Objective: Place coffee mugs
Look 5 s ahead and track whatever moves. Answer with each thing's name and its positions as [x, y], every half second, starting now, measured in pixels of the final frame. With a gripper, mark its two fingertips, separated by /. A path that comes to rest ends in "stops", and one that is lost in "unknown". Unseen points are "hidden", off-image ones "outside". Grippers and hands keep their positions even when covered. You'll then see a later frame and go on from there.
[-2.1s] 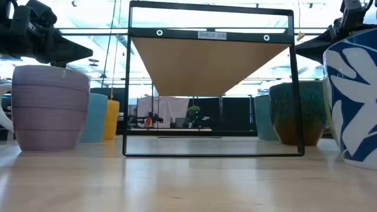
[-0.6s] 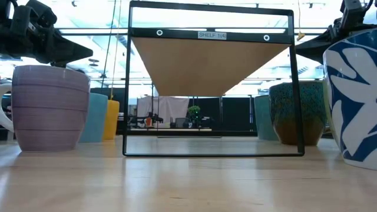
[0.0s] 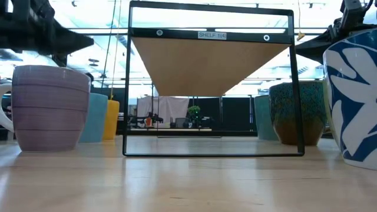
robot's left gripper: [93, 40]/[93, 39] [89, 9]/[89, 8] [87, 4]/[87, 3] [89, 12]/[88, 10] outside outside outside outside [136, 8]/[136, 8] [136, 10]/[137, 8] [135, 14]/[137, 6]
robot's right gripper: [292, 50]/[292, 51] [292, 45]/[292, 46] [296, 25]/[296, 27] [299, 17]/[298, 18] [296, 4]/[296, 6] outside outside [275, 31]/[275, 32] [273, 57]/[273, 58] [271, 79]/[272, 82] [272, 89]/[271, 90]

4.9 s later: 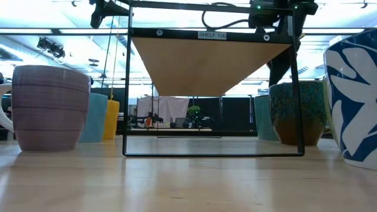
teal mug: [271, 117] [271, 117] [271, 117] [270, 112] [262, 89] [253, 65] hidden hidden hidden hidden hidden
robot's right gripper: [271, 86]/[270, 89] [272, 100]/[270, 101] [275, 110]/[273, 110] [278, 110]/[277, 110] [274, 86]/[274, 86] [254, 53]/[254, 53] [232, 41]/[232, 42] [215, 48]/[215, 48] [218, 54]/[218, 55] [219, 56]/[219, 57] [219, 58]/[219, 59]

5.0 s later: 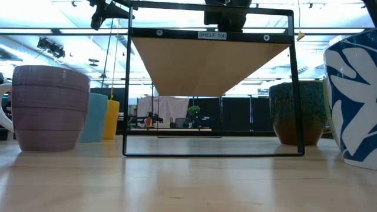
robot's left gripper: [136, 17]/[138, 9] [136, 17]/[138, 9] [136, 17]/[138, 9] [136, 17]/[138, 9] [136, 17]/[138, 9] [136, 17]/[138, 10] [136, 17]/[138, 9] [136, 17]/[138, 9] [135, 18]/[138, 11] [120, 54]/[123, 48] [115, 91]/[120, 88]
robot's right gripper: [219, 59]/[219, 59] [213, 58]/[212, 59] [208, 56]/[207, 57] [206, 55]/[205, 56] [207, 56]/[206, 57] [206, 53]/[205, 55] [204, 48]/[203, 51] [206, 49]/[205, 52] [210, 43]/[208, 47] [217, 24]/[217, 27] outside/[229, 0]

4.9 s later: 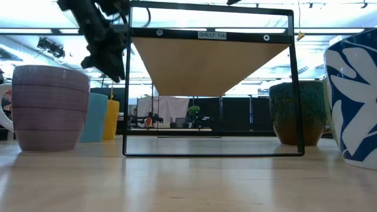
yellow mug: [104, 120] [104, 120] [104, 120] [104, 120] [104, 118] [104, 107] [120, 72] [147, 62] hidden hidden hidden
robot's left gripper: [119, 83]/[123, 80] [113, 89]/[117, 88] [110, 100]/[115, 100] [103, 113]/[109, 113] [109, 114]/[112, 115] [104, 106]/[105, 106] [127, 63]/[128, 62] [156, 37]/[157, 36] [172, 49]/[173, 48] [175, 50]/[176, 50] [174, 57]/[175, 57]
robot's right gripper: [226, 1]/[227, 5] outside outside outside outside outside outside outside stops

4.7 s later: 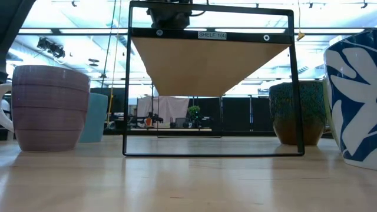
robot's left gripper: [175, 56]/[176, 56] [171, 61]/[172, 61] [172, 62]/[173, 61] [176, 61]/[179, 60] [178, 62]/[181, 60] [183, 61]/[186, 59] [185, 60]/[188, 58] [187, 59]/[191, 57] [186, 55]/[189, 52] [162, 48]/[163, 46] [157, 47]/[158, 45]
robot's right gripper: outside outside outside outside outside outside outside outside outside [232, 6]/[233, 13] [232, 4]/[234, 11]

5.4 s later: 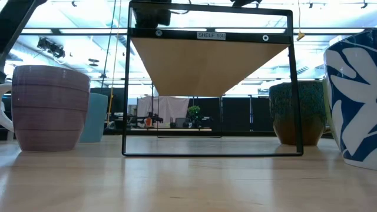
robot's left gripper: [154, 53]/[154, 51] [153, 72]/[156, 71] [152, 71]/[154, 70] [156, 70]/[158, 68] [161, 69]/[163, 68] [158, 48]/[160, 46] outside outside [172, 0]/outside [155, 8]/[156, 1] [136, 8]/[137, 1]
robot's right gripper: [231, 2]/[232, 9] outside/[229, 6] outside/[229, 6] outside/[229, 6] outside/[229, 6] [239, 3]/[239, 12] [249, 7]/[248, 17] [257, 18]/[254, 29] [282, 31]/[275, 44] [296, 67]/[289, 76] [301, 93]/[294, 99]

